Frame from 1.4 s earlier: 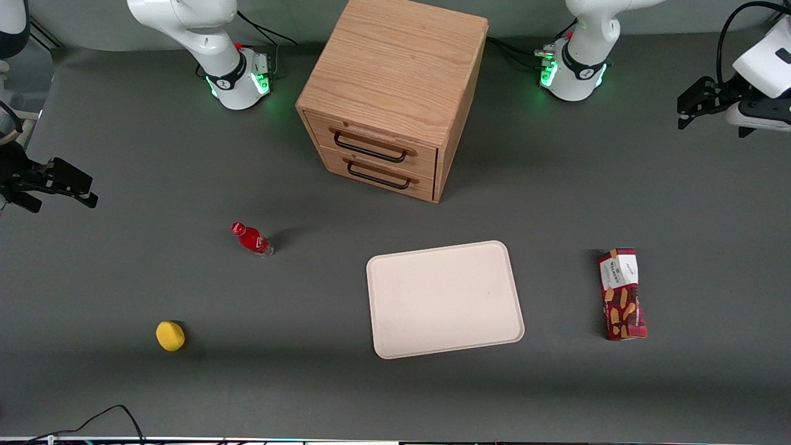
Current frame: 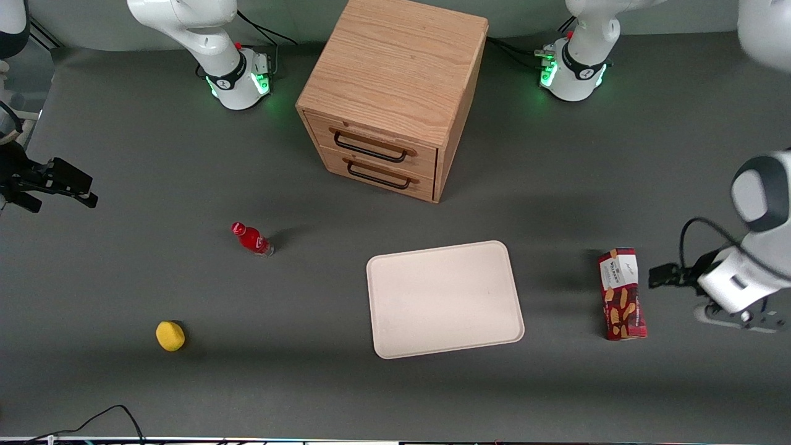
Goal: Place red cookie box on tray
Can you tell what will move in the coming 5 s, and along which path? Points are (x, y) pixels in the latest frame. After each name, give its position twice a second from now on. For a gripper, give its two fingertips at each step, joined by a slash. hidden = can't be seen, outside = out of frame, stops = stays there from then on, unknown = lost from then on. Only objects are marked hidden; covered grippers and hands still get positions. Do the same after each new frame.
red cookie box: (622, 294) (621, 294) (620, 294) (597, 287) (557, 275) (516, 263) (494, 277) (487, 285) stops
right gripper: (702, 300)/(724, 298) (668, 302)/(691, 300) (635, 304)/(658, 302) (596, 299)/(618, 297) (554, 288)/(574, 285) (511, 277)/(530, 274) (488, 291)/(507, 287) (478, 298)/(501, 293) (497, 301)/(525, 297) (639, 277)/(665, 276) (725, 211)/(747, 210)

